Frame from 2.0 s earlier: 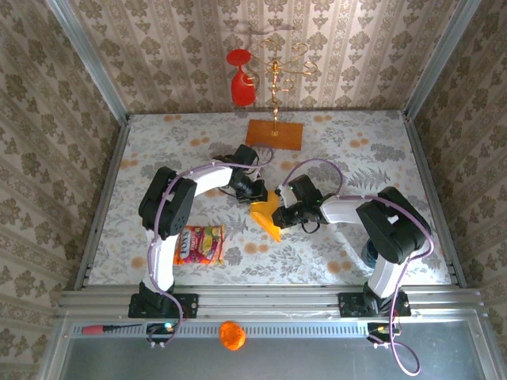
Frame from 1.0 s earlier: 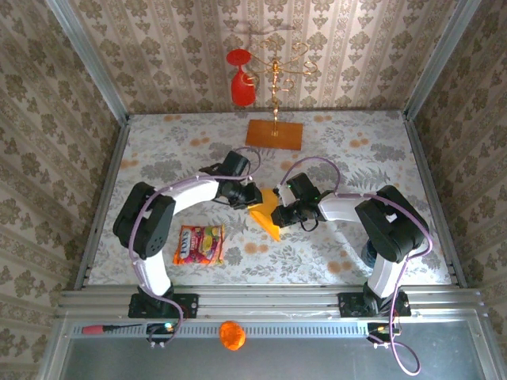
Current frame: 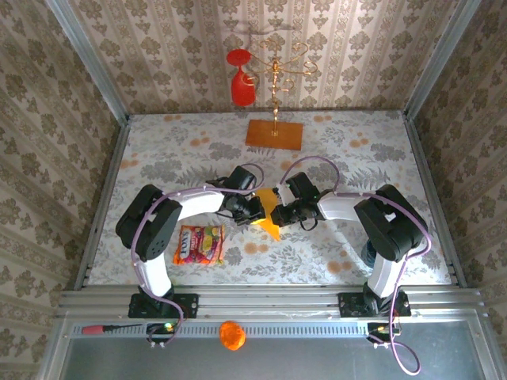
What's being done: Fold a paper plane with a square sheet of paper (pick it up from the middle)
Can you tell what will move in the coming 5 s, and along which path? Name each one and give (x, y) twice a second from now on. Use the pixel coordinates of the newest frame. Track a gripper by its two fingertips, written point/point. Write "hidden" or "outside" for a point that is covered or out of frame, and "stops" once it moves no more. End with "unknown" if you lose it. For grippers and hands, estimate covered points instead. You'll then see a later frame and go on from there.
robot's right gripper: (274, 219)/(274, 219) (274, 218)/(274, 218) (274, 218)/(274, 218) (272, 218)/(277, 217) (279, 204)/(284, 204) (268, 217)/(270, 217) (267, 221)/(269, 221) (268, 224)/(270, 224) (269, 224)/(270, 224) (278, 233)/(280, 233) (276, 224)/(277, 224)

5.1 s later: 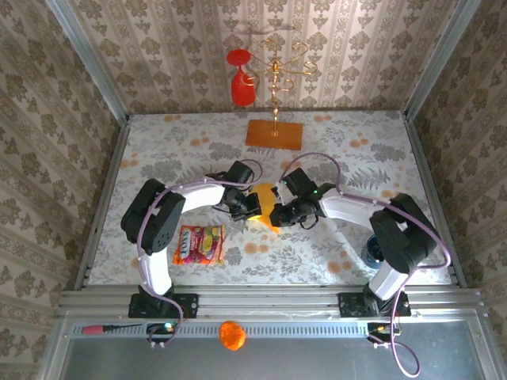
robot's left gripper: (257, 216)/(258, 216) (259, 211)/(261, 210) (264, 213)/(266, 213) (264, 217)/(266, 216) (257, 212)/(258, 211) (246, 204)/(247, 204) (234, 194)/(239, 192) (242, 206)/(251, 200) (254, 200)/(260, 198) (257, 202)/(259, 201) (251, 200)/(252, 199)
robot's right gripper: (273, 222)/(273, 222) (272, 225)/(272, 225) (272, 225)/(272, 225) (272, 225)/(272, 225) (273, 225)/(274, 225) (273, 224)/(273, 224) (266, 209)/(270, 208) (268, 210)/(274, 210) (274, 210)/(279, 211) (276, 211)/(279, 211) (282, 204)/(289, 204)

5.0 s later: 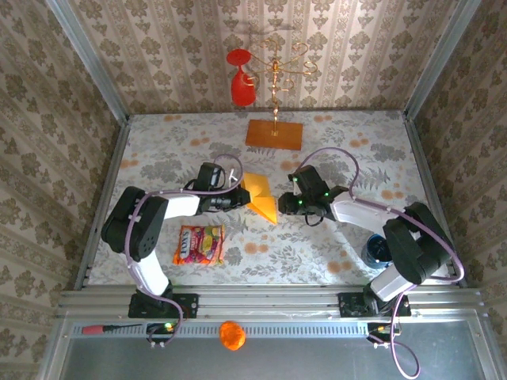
orange folded paper: (258, 196) (253, 194) (251, 193) (251, 194) (250, 196) (249, 198) (249, 202) (251, 205) stops
robot's left gripper: (251, 200)/(252, 199) (250, 194)/(250, 194) (249, 194)/(250, 193) (249, 197)/(250, 196) (249, 197)/(251, 195) (230, 189)/(235, 184) (227, 197)/(232, 193) (240, 200)/(246, 196) (249, 203)/(253, 199) (258, 199)/(261, 197) (258, 200)/(260, 198)
robot's right gripper: (282, 205)/(289, 205) (266, 207)/(275, 203) (263, 211)/(271, 205) (261, 208)/(269, 203) (261, 208)/(267, 204) (262, 210)/(265, 208) (262, 213)/(264, 211) (261, 217)/(263, 216) stops

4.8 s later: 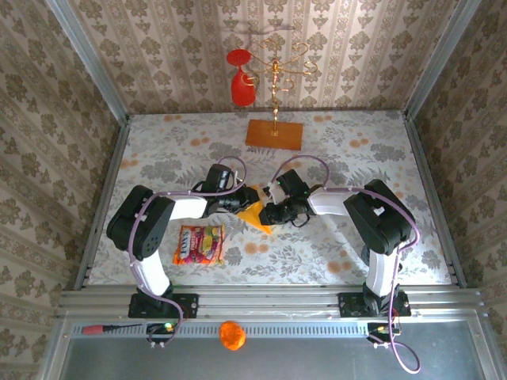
robot's right gripper: (261, 221)/(265, 220) (263, 220)/(268, 219) (266, 220)/(270, 219) (267, 222)/(271, 221) (267, 222)/(271, 221) (270, 216)/(275, 215) (264, 218)/(266, 217) (263, 220)/(266, 220) stops

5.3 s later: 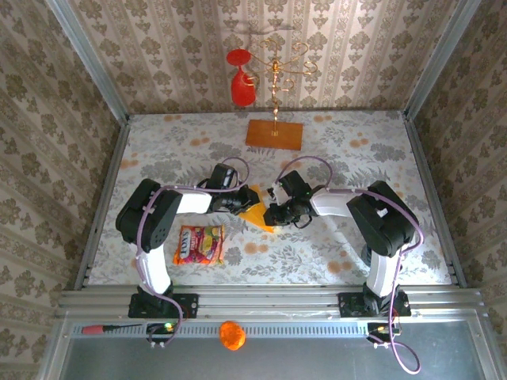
robot's left gripper: (258, 203)/(260, 202) (255, 203)/(257, 202) (254, 202)/(255, 201) (249, 198)/(250, 197) (228, 183)/(230, 182) (244, 195)/(246, 194) (261, 207)/(262, 207) (262, 209)/(263, 209) (246, 198)/(247, 197) (224, 186)/(224, 185) (256, 199)/(257, 198)

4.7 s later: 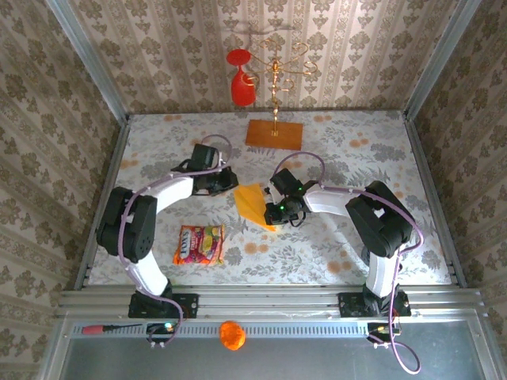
robot's left gripper: (236, 184)/(237, 183) (255, 202)/(257, 202) (257, 203)/(258, 202) (256, 203)/(257, 203) (256, 203)/(257, 203) (256, 203)/(257, 203) (256, 204)/(257, 203) (256, 204)/(257, 203) (256, 203)/(258, 203) (241, 181)/(250, 177) (218, 197)/(231, 189)
robot's right gripper: (271, 222)/(272, 222) (271, 222)/(271, 222) (267, 215)/(269, 215) (262, 215)/(263, 215) (264, 216)/(264, 216) (271, 223)/(272, 223) (276, 226)/(277, 225) (281, 229)/(281, 229) (286, 234)/(287, 234) (279, 210)/(286, 210) (264, 196)/(269, 197)

